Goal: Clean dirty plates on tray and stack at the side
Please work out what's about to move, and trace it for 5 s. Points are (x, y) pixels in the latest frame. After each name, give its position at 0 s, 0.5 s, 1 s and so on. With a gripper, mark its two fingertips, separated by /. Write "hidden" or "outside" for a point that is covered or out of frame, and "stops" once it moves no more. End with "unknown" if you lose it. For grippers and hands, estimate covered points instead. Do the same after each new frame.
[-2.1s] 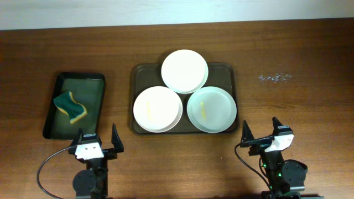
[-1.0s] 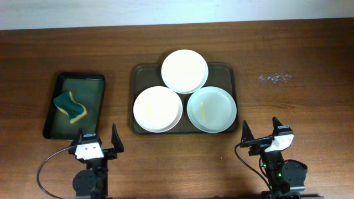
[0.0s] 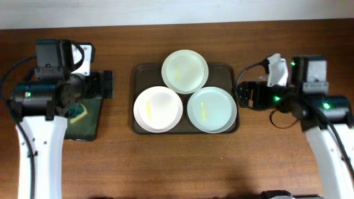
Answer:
green and yellow sponge: (70, 107) (70, 107) (70, 107) (70, 108) (73, 107) (80, 92) (137, 105) (147, 113) (155, 109) (163, 101) (156, 93)
robot's left gripper: (78, 82)/(111, 82) (59, 92)/(84, 83) (62, 93)/(87, 85) (60, 104)/(80, 96) (74, 111)/(74, 111) (85, 86)/(85, 86) (155, 103)/(155, 103) (143, 103)/(143, 103) (144, 90)/(144, 90) (159, 92)/(159, 92) (163, 98)/(163, 98)
robot's right gripper: (233, 91)/(257, 90) (171, 103)/(183, 100) (182, 105)/(182, 105) (181, 105)/(181, 105) (181, 106)/(181, 106) (178, 108)/(179, 108) stops

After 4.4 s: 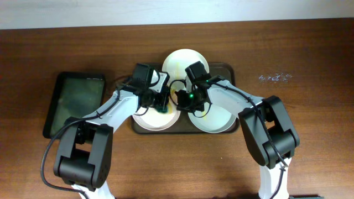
green and yellow sponge: (164, 103) (157, 94) (150, 86) (140, 79) (117, 78) (102, 77) (102, 77) (102, 77) (117, 77) stops
pale pink plate: (157, 108) (156, 108) (155, 109) (156, 107) (163, 92) (162, 88) (268, 72) (277, 97) stops
pale blue plate: (212, 109) (212, 109) (212, 109) (212, 109) (212, 109) (212, 109) (212, 109) (212, 109) (212, 109) (212, 109) (193, 115)
robot's left gripper: (167, 103)/(167, 103) (163, 111)/(163, 111) (139, 103)/(139, 103) (127, 74)/(127, 74) (103, 76)/(103, 76) (103, 76)/(103, 76) (103, 77)/(103, 77) (103, 77)/(103, 77) (118, 76)/(118, 76) stops
robot's right gripper: (178, 109)/(178, 109) (177, 110)/(178, 110) (177, 110)/(177, 110) (178, 113)/(178, 113) (185, 87)/(186, 87) (178, 86)/(178, 86) (291, 83)/(291, 83) (293, 109)/(299, 114) (235, 109)/(244, 110) (229, 122)/(234, 123) (220, 128)/(220, 128)

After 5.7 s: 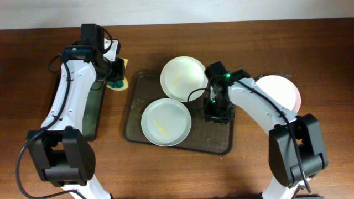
green and yellow sponge: (118, 76) (118, 76) (118, 76) (126, 85) (134, 95) (142, 104) (156, 116) (158, 115) (153, 107) (147, 109) (159, 121)
pale blue plate: (166, 122) (166, 122) (164, 119) (162, 118) (159, 117) stops
cream white plate: (184, 79) (184, 79) (179, 76) (179, 75) (178, 75) (178, 74) (178, 74) (179, 73) stops
robot's left gripper: (120, 75)/(120, 75) (119, 74)/(119, 74) (119, 74)/(119, 74) (119, 74)/(119, 74) (119, 76)/(119, 76) (143, 102)/(143, 102) (156, 116)/(156, 116) (155, 105)/(155, 105) (154, 104)/(154, 104) (148, 108)/(148, 108) (166, 116)/(166, 116)
robot's right gripper: (204, 121)/(211, 122) (229, 117)/(243, 118) (229, 103)/(230, 103) (199, 100)/(217, 100) (178, 118)/(186, 119) (180, 119)/(180, 119) stops

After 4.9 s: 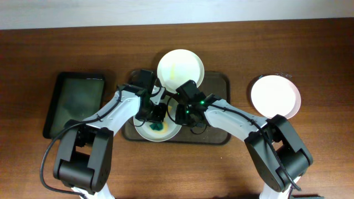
green and yellow sponge: (159, 121) (161, 121) (160, 120) (159, 119) (155, 108) (144, 102) (134, 104) stops
pale blue plate: (158, 118) (158, 118) (157, 118) (157, 117) (157, 118) (172, 108) (194, 94) (208, 93) (248, 96) (278, 95) (277, 96)
robot's left gripper: (162, 119)/(162, 119) (157, 116)/(157, 116) (149, 102)/(149, 102) (159, 124)/(159, 124) (147, 107)/(147, 107) (137, 94)/(137, 94) (129, 99)/(129, 99) stops
robot's right gripper: (181, 120)/(181, 120) (181, 120)/(181, 120) (181, 120)/(181, 120) (181, 121)/(181, 121) (180, 120)/(180, 120) (179, 124)/(179, 124) (221, 104)/(221, 104) (232, 91)/(233, 91) (281, 103)/(281, 103) (288, 94)/(296, 102) (195, 87)/(204, 87)

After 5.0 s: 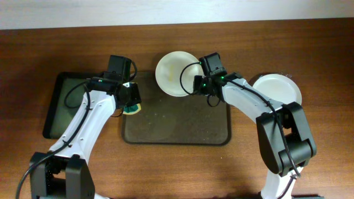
green and yellow sponge: (132, 104) (133, 103) (144, 98) (161, 96) (169, 103) (170, 102) (166, 98) (167, 104) (158, 99) (167, 94) (175, 107)
cream white plate: (179, 74) (182, 86) (183, 104) (178, 106) (175, 107) (175, 106) (175, 102) (175, 103) (175, 104) (175, 105) (176, 107)
robot's left gripper: (129, 99)/(129, 99) (129, 99)/(129, 99) (147, 93)/(147, 93) (163, 90)/(163, 90) (173, 103)/(173, 103) (158, 104)/(158, 104) (165, 95)/(165, 95) (177, 100)/(177, 100) (159, 98)/(159, 98) (160, 93)/(160, 93) (180, 106)/(180, 106)
robot's right gripper: (195, 86)/(204, 86) (198, 111)/(199, 111) (202, 102)/(211, 103) (200, 108)/(200, 108) (197, 110)/(197, 110) stops

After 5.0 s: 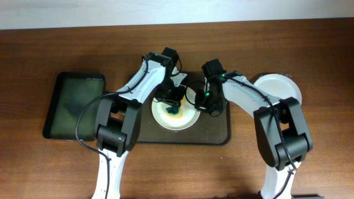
green and yellow sponge: (175, 107) (153, 82) (147, 80) (143, 79) (141, 78) (141, 78) (138, 77) (133, 75) (127, 73) (90, 103) (81, 107)
cream white plate: (176, 107) (175, 101) (182, 100) (192, 99) (199, 103) (195, 101) (218, 97) (247, 96) (275, 96) stops
robot's left gripper: (180, 106)/(180, 106) (152, 77)/(152, 77) (143, 74)/(143, 74) (143, 74)/(143, 74) (143, 74)/(143, 74) (143, 74)/(143, 74) (143, 74)/(143, 74) (143, 74)/(143, 74) (130, 69)/(130, 69) (92, 98)/(92, 98) (73, 104)/(85, 100)
robot's right gripper: (198, 110)/(198, 110) (198, 109)/(198, 109) (211, 104)/(211, 104) (213, 90)/(213, 90) (221, 108)/(221, 108) (215, 102)/(215, 102) (250, 98)/(250, 98) (297, 109)/(302, 114) (261, 94)/(275, 102) (238, 97)/(256, 102) (232, 103)/(250, 106)

